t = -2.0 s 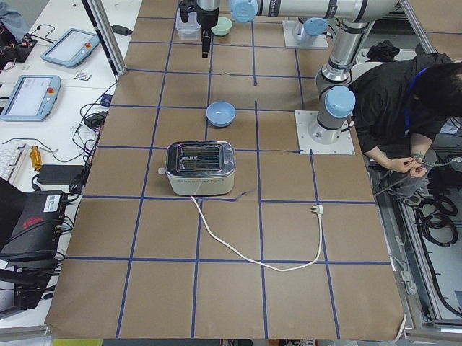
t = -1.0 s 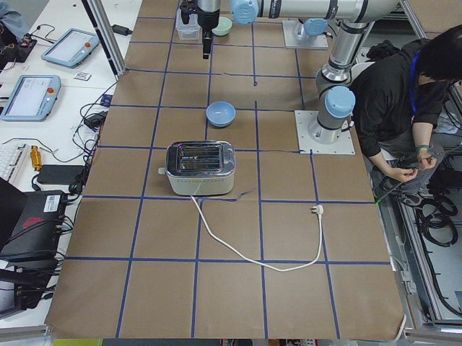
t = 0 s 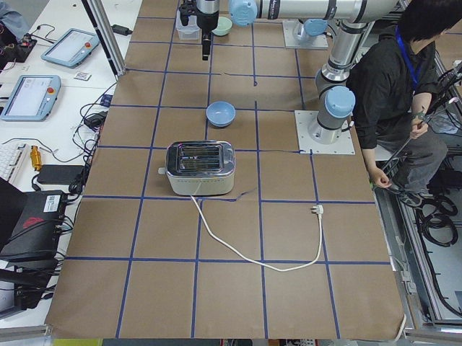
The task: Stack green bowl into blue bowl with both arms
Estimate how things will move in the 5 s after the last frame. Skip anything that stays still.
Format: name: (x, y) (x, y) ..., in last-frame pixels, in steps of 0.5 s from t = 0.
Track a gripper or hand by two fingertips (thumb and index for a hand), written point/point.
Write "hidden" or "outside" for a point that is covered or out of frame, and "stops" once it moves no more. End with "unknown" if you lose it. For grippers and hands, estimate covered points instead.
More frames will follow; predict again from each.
blue bowl: (221, 114) (221, 114) (221, 114) (221, 114) (221, 114) (218, 102) (214, 89) (213, 76) (212, 64) stops
left gripper: (205, 61)/(206, 56) (210, 87)/(210, 82) (214, 114)/(214, 108) (218, 124)/(218, 119) (221, 127)/(221, 123) (218, 116)/(218, 112) (214, 103)/(214, 99) (213, 88)/(213, 85) (212, 75)/(212, 72) (208, 74)/(208, 70) (203, 72)/(204, 68)
hand on the left: (388, 180)/(390, 185) (394, 178)/(396, 183) (400, 176)/(402, 180) (407, 172)/(408, 176) (415, 166)/(414, 171) stops
hand on the right: (414, 128)/(411, 136) (413, 143)/(409, 150) (412, 158)/(408, 163) (415, 163)/(411, 168) (420, 164)/(417, 169) stops

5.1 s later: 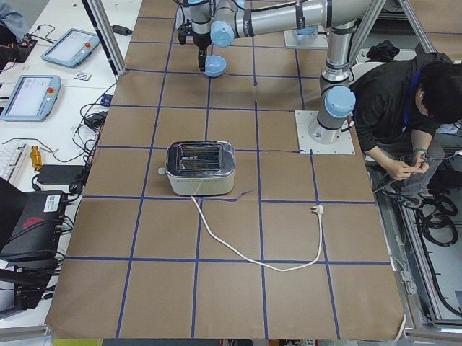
green bowl: hidden hidden (204, 46) (206, 49) (208, 54) (211, 58) (212, 60) stops
left gripper: (202, 71)/(203, 67) (210, 64)/(210, 60) (213, 62)/(213, 58) stops
right gripper: (212, 18)/(212, 15) (207, 23)/(207, 20) (205, 37)/(205, 34) (206, 44)/(206, 41) (209, 48)/(209, 45) (212, 52)/(212, 49) (213, 54)/(213, 51) stops

